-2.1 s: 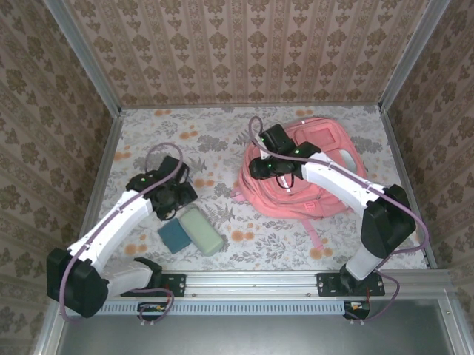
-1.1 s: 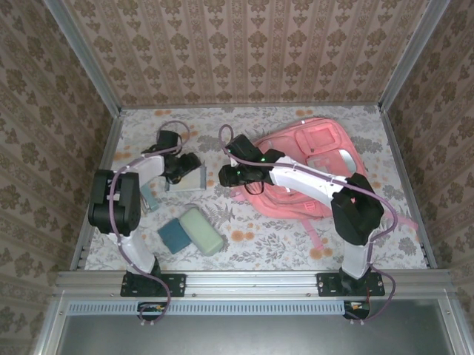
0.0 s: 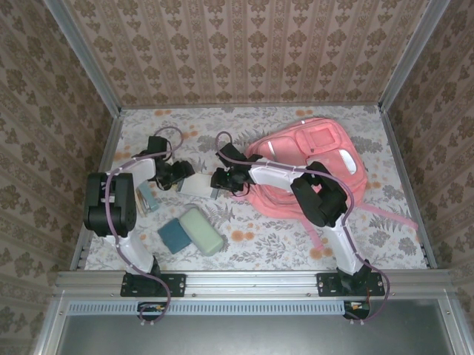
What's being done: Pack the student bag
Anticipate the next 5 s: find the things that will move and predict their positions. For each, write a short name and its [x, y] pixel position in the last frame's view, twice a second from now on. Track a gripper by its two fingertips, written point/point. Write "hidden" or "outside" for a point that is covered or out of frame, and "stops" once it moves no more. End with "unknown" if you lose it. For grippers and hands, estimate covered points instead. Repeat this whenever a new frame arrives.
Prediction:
pink backpack: [302, 169] [302, 169] [302, 169] [302, 169] [302, 169] [302, 169] [295, 165] [289, 162] stops
white notebook: [199, 186] [202, 185] [207, 184] [202, 180] [200, 169] [201, 167] hidden hidden hidden hidden hidden
robot's left gripper: [177, 183]/[191, 175] [181, 191]/[193, 184] [194, 188]/[201, 182] [194, 184]/[196, 182] [192, 175]/[194, 173] [193, 173]/[194, 171] [218, 172]/[220, 170] [255, 155]/[257, 154] [281, 161]/[289, 157] [270, 164]/[287, 157] [222, 169]/[241, 162]
robot's right gripper: [215, 185]/[223, 187] [214, 184]/[222, 186] [213, 180]/[221, 183] [220, 174]/[230, 174] [261, 176]/[274, 172] [269, 175]/[270, 175] [279, 138]/[279, 137] [283, 133]/[284, 133] [282, 131]/[283, 131] [284, 131]/[285, 132] [281, 140]/[281, 140]

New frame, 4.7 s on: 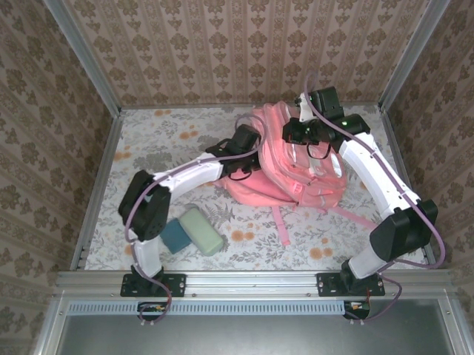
pink backpack: [287, 160] [284, 162] [283, 164] [282, 164] [282, 164] [282, 164] [283, 163] [284, 161] [283, 160] [279, 162] [271, 167]
light green pencil case: [201, 231] [201, 231] [201, 231] [201, 231] [201, 230] [205, 213] [222, 180] [238, 163] hidden hidden hidden
robot's left gripper: [259, 164]/[277, 158] [204, 184]/[223, 176] [192, 217]/[219, 207] [192, 237]/[218, 225] [196, 241]/[218, 230] [200, 223]/[218, 216] [215, 178]/[233, 173] [251, 160]/[268, 157] [251, 155]/[275, 151] [215, 169]/[242, 163] [151, 200]/[175, 186]
robot's right gripper: [284, 134]/[284, 134] [279, 141]/[279, 141] [276, 142]/[276, 142] [275, 142]/[275, 142] [274, 143]/[274, 143] [274, 143]/[275, 143] [274, 143]/[274, 143] [279, 134]/[279, 134] [278, 134]/[279, 134] [271, 138]/[272, 138] [261, 144]/[262, 144]

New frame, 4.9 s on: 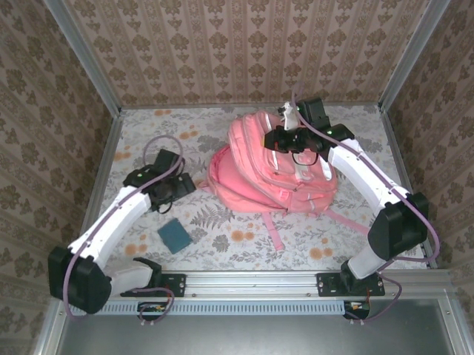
blue and cream stapler: hidden hidden [144, 195] [141, 196] [152, 187] [210, 174] [233, 176] [244, 183] [249, 188] stops
robot's left gripper: [162, 199]/[187, 187] [138, 203]/[151, 194] [133, 204]/[141, 198] [136, 208]/[140, 205] [145, 199]/[146, 199] [204, 186]/[205, 185] [237, 177]/[238, 176] [250, 190]/[250, 189] [252, 199]/[261, 190] [231, 188]/[244, 174] [170, 227]/[194, 210]
robot's right gripper: [262, 143]/[263, 143] [258, 148]/[258, 148] [258, 148]/[258, 148] [258, 148]/[258, 148] [261, 146]/[261, 146] [274, 134]/[274, 135] [273, 135]/[273, 135] [272, 136]/[273, 136] [271, 137]/[271, 137] [268, 140]/[268, 140] [263, 144]/[264, 145]

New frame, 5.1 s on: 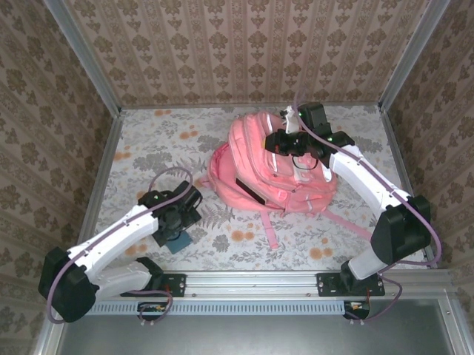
blue and cream stapler: [252, 190] [252, 190] [252, 190] [252, 190] [252, 190] [253, 189] [253, 189] [253, 189] [254, 189] [261, 191] [283, 185]
dark teal wallet: [174, 236] [174, 236] [176, 236] [177, 234] [181, 215] hidden hidden [230, 165] [230, 167] [232, 176] [249, 185]
robot's left gripper: [166, 236]/[190, 219] [169, 247]/[192, 233] [170, 247]/[192, 234] [171, 247]/[190, 235] [176, 224]/[191, 216] [206, 171]/[221, 169] [221, 163]/[239, 166] [204, 151]/[224, 152] [210, 160]/[217, 160] [207, 177]/[207, 177] [237, 190]/[238, 190]

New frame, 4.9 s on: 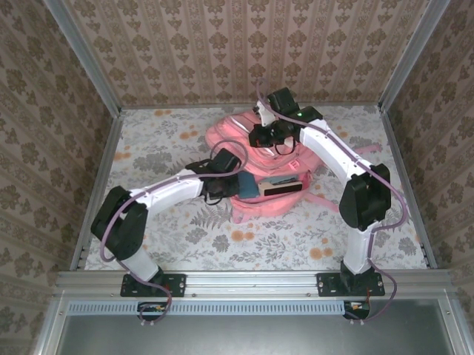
pink backpack: [267, 163] [277, 160] [278, 159] [278, 159] [278, 158] [268, 159] [260, 159] stops
blue and cream stapler: [281, 186] [293, 185] hidden hidden hidden hidden hidden hidden hidden hidden hidden
dark teal wallet: [247, 185] [260, 185] hidden hidden hidden hidden hidden hidden hidden hidden hidden
robot's left gripper: [231, 191]/[232, 191] [238, 193]/[258, 192] [207, 176]/[229, 170] [216, 163]/[236, 159] [228, 142]/[242, 139] [230, 152]/[230, 152] [234, 182]/[234, 182] [232, 191]/[249, 187] [218, 189]/[234, 185] [217, 197]/[232, 193] [217, 199]/[229, 195]
robot's right gripper: [251, 142]/[251, 142] [272, 156]/[282, 156] [288, 182]/[300, 185] [296, 184]/[309, 189] [284, 193]/[296, 200] [286, 190]/[297, 195] [301, 163]/[312, 167] [300, 158]/[312, 163] [272, 197]/[284, 198] [262, 208]/[273, 207] [251, 213]/[263, 211]

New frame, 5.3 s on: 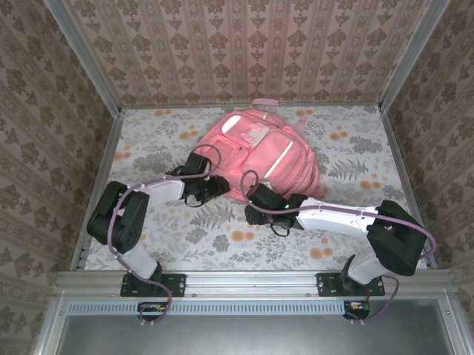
pink backpack: [261, 158] [261, 158] [261, 158] [261, 158] [261, 158] [261, 158] [260, 158] [259, 158] [256, 158] [253, 158] [250, 158]
robot's left gripper: [216, 195]/[227, 190] [222, 185]/[222, 185] [230, 186]/[230, 186] [229, 186]/[229, 186] [227, 185]/[227, 185] [227, 182]/[227, 182] [226, 181]/[226, 181] [225, 180]/[225, 180] [225, 180]/[225, 180] [216, 179]/[216, 179] [204, 178]/[204, 178]
robot's right gripper: [250, 213]/[262, 210] [245, 213]/[257, 209] [240, 211]/[249, 205] [240, 206]/[249, 200] [239, 203]/[246, 198] [236, 205]/[246, 198] [234, 200]/[244, 192] [233, 194]/[239, 189] [241, 190]/[241, 190] [253, 195]/[254, 194] [273, 206]/[274, 205]

